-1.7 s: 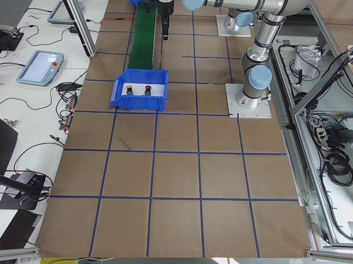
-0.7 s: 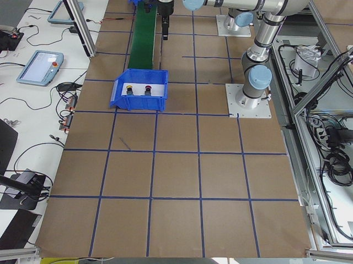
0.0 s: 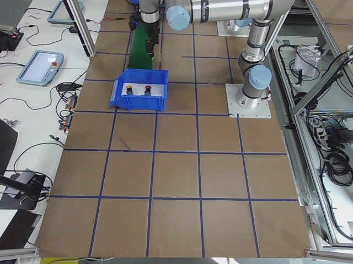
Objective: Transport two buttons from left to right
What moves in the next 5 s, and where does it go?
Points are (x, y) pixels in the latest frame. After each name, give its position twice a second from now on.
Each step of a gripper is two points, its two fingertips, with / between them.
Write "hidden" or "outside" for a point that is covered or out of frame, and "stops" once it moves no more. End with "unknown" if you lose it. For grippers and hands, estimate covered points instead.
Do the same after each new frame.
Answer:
red push button: (148, 91) (148, 91) (148, 91) (148, 91) (147, 89) (146, 88) (144, 80) (142, 69) (140, 57) stops
robot's left gripper: (152, 57)/(156, 46) (139, 75)/(149, 66) (137, 87)/(150, 80) (139, 95)/(152, 90) (141, 96)/(152, 91) (142, 93)/(148, 90) (144, 80)/(149, 76) (141, 62)/(144, 58) (140, 59)/(142, 54) stops

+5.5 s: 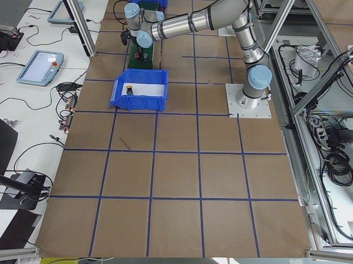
yellow push button: (130, 91) (130, 91) (130, 91) (130, 91) (130, 91) (130, 91) (130, 91) (130, 91) (131, 85) (134, 72) (137, 59)
robot's left gripper: (142, 60)/(142, 53) (143, 54)/(143, 44) (141, 60)/(145, 49) (131, 71)/(140, 61) (124, 84)/(138, 78) (118, 92)/(133, 89) (120, 94)/(134, 92) (123, 95)/(135, 92) (128, 93)/(134, 92) (134, 78)/(139, 75) (138, 62)/(141, 58)

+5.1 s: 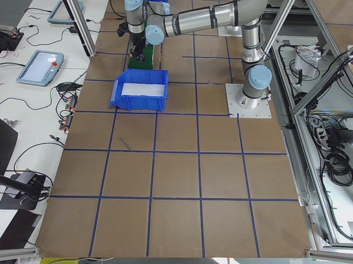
robot's left gripper: (138, 61)/(141, 57) (141, 60)/(142, 56) (139, 63)/(140, 59) (139, 65)/(140, 58) (146, 54)/(147, 44) (173, 36)/(174, 25) (179, 39)/(178, 28) (170, 44)/(170, 33) (164, 42)/(165, 31) (169, 33)/(170, 22) (168, 37)/(168, 25)
robot's right gripper: (168, 0)/outside (168, 0)/outside (168, 0)/outside (168, 0)/outside (168, 0)/outside (168, 0)/outside (168, 0)/outside outside outside (159, 1)/outside (153, 11)/(155, 4)

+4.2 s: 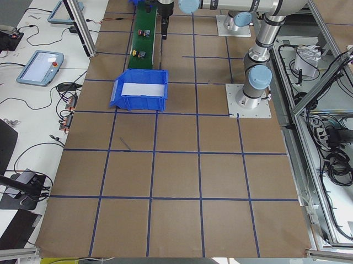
red push button: (145, 33) (145, 32) (145, 31) (145, 29) (145, 28) (145, 27) (145, 23) (144, 19) (144, 14) hidden hidden
yellow push button: (139, 54) (139, 52) (139, 51) (140, 50) (140, 48) (140, 47) (140, 45) (140, 44) (140, 43) stops
robot's left gripper: (165, 39)/(166, 28) (169, 33)/(170, 22) (165, 40)/(166, 28) (159, 46)/(159, 34) (164, 42)/(165, 31) (168, 38)/(168, 27) (171, 35)/(171, 24) stops
robot's right gripper: outside (156, 5)/outside (151, 17)/(153, 9) (148, 24)/(151, 17) (148, 26)/(150, 19) (148, 28)/(150, 21) (148, 30)/(150, 23) (148, 28)/(149, 24) (147, 19)/(148, 16) (148, 3)/outside outside

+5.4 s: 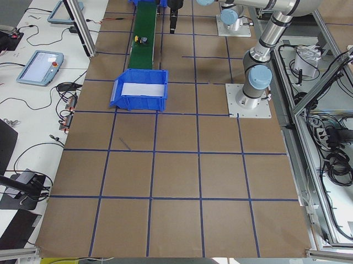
yellow push button: (141, 40) (141, 39) (141, 37) (141, 36) (141, 35) (141, 34) (142, 32) (142, 31) (142, 30) (142, 29) (141, 27)
robot's right gripper: outside outside outside outside outside outside (144, 2)/outside (144, 16)/(144, 8) (143, 27)/(144, 19) (146, 32)/(147, 24) (146, 32)/(147, 27)

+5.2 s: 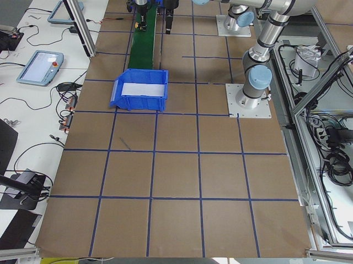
robot's right gripper: (145, 30)/(145, 26) (140, 17)/(140, 13) outside outside outside outside outside outside outside outside outside

